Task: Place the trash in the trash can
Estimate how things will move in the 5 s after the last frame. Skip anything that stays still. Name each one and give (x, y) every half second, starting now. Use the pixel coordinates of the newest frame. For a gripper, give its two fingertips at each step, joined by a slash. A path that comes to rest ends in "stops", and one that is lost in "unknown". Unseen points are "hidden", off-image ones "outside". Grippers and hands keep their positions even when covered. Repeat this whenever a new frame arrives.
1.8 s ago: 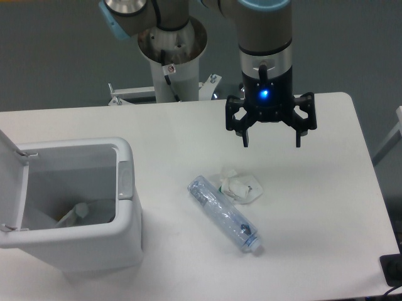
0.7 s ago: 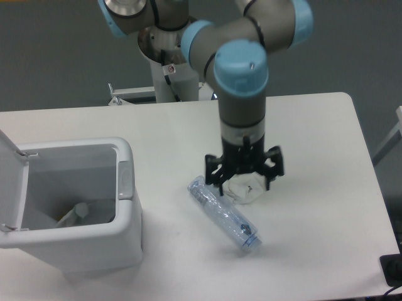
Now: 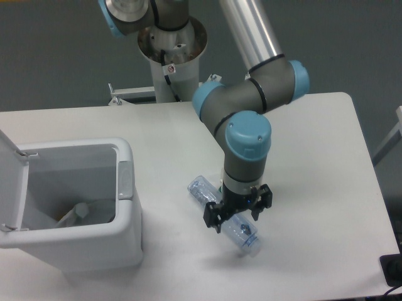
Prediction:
clear plastic water bottle: (224, 214) (224, 214) (224, 214) (224, 214) (226, 214) (233, 218) (241, 221) (199, 204) (96, 191) (70, 196) (75, 199)
gripper: (249, 217)/(215, 228) (258, 226)/(228, 242) (261, 226)/(233, 244) (255, 229)/(233, 243) (252, 230)/(234, 241) (256, 234)/(237, 245) (280, 244)/(255, 256) (257, 215)/(224, 221) (109, 212)/(67, 206) (71, 224)/(17, 208) (143, 208)/(81, 198)

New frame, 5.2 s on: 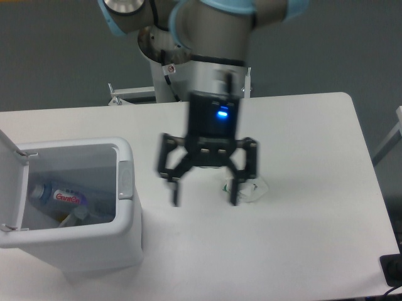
crumpled white wrapper: (243, 186) (243, 186) (243, 186) (243, 186) (246, 188) (258, 195) (264, 202) (229, 210) (113, 200) (89, 209) (101, 219)
gripper: (224, 203)/(169, 203) (272, 187)/(232, 185) (260, 172)/(227, 164) (259, 184)/(228, 177) (258, 191)/(232, 186) (246, 191)/(240, 190) (252, 201)/(249, 201) (231, 213)/(226, 213) (74, 189)/(67, 187) (69, 199)/(58, 197) (95, 194)/(41, 181)

